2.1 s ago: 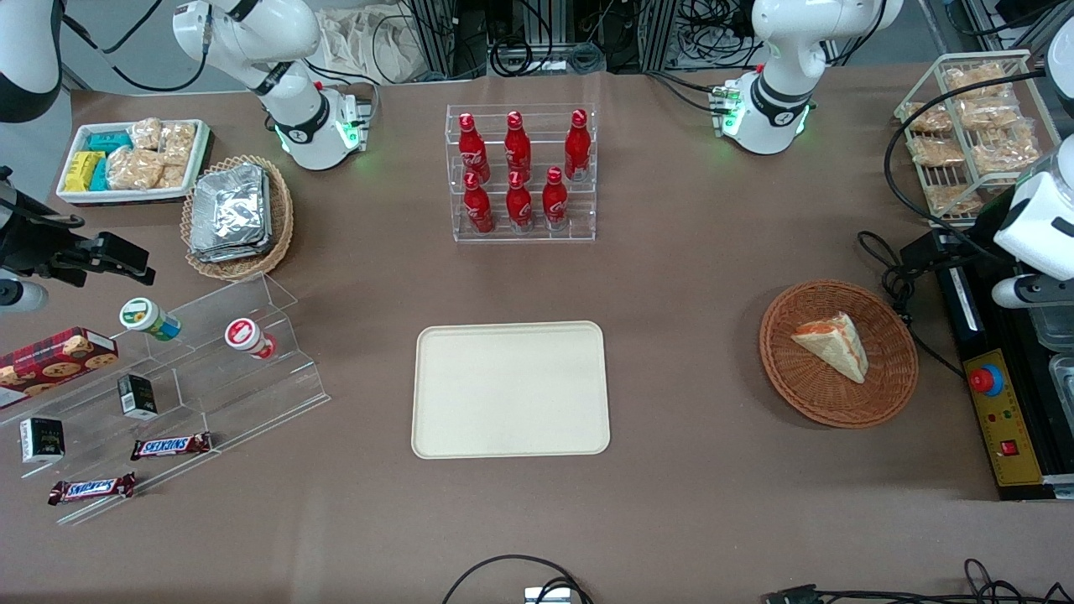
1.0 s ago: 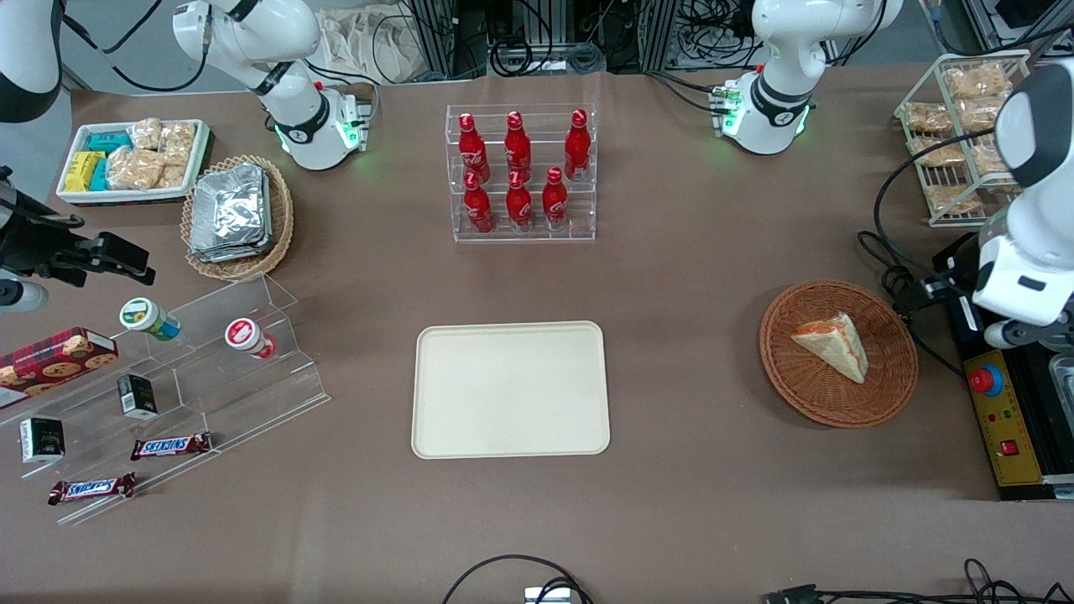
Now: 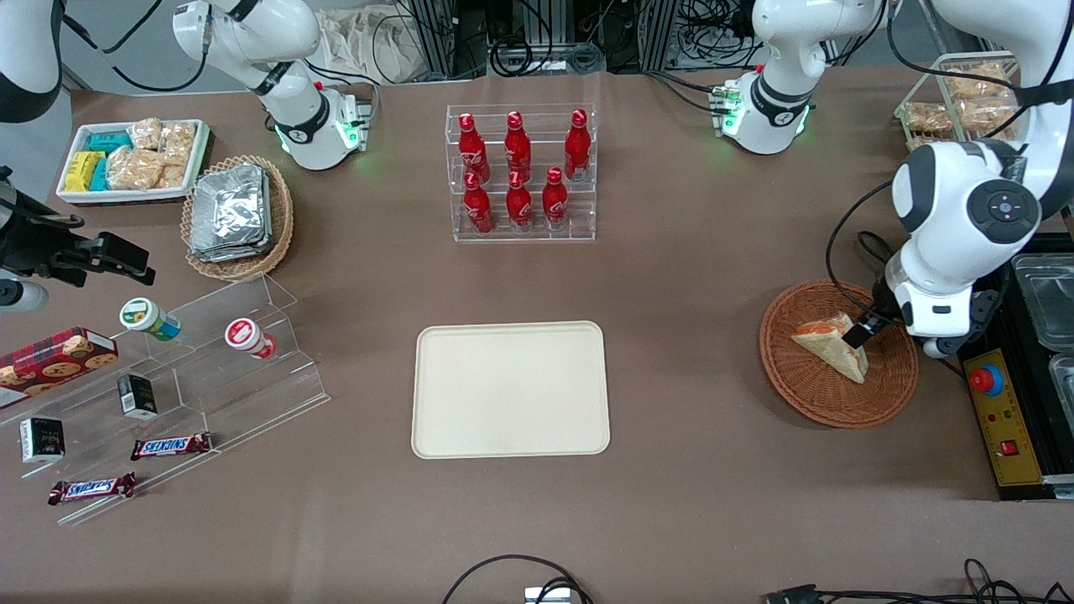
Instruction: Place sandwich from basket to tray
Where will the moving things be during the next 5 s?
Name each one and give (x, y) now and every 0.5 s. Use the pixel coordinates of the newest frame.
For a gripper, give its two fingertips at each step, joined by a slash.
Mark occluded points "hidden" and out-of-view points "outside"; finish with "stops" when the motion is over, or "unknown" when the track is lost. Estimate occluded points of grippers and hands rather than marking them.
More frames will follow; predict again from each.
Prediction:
triangular sandwich: (834, 346) (834, 346) (834, 346) (834, 346) (835, 346) (839, 350) (842, 356) (836, 361) (803, 369) (761, 374) (715, 377)
gripper: (850, 340)/(883, 306) (838, 344)/(866, 311) (838, 347)/(862, 313) (824, 351)/(846, 318) (826, 347)/(839, 327) (833, 344)/(838, 336) (834, 344)/(841, 337) (830, 347)/(840, 343) (803, 352)/(813, 350) (756, 351)/(768, 349) (708, 358)/(720, 358)

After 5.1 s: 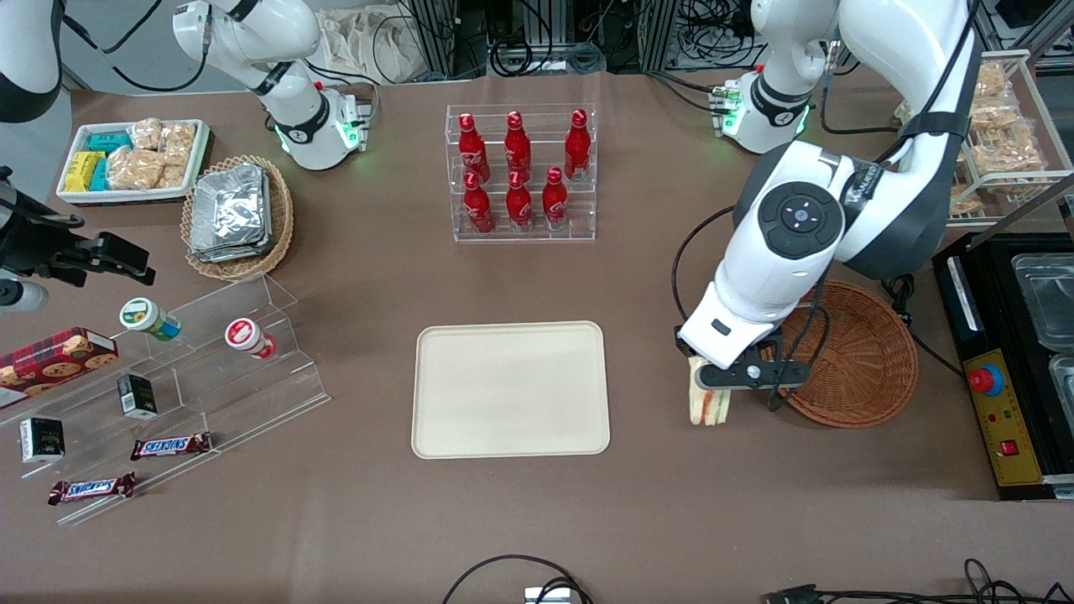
triangular sandwich: (710, 377) (643, 378) (600, 379) (576, 379) (572, 377) stops
gripper: (705, 358)/(716, 358) (636, 354)/(647, 354) (592, 364)/(602, 364) (573, 367)/(582, 367) (565, 363)/(573, 363) (554, 365)/(578, 363) (547, 383)/(592, 373) (600, 391)/(649, 373) (687, 393)/(743, 370) (755, 378)/(817, 357) (797, 357)/(863, 342)

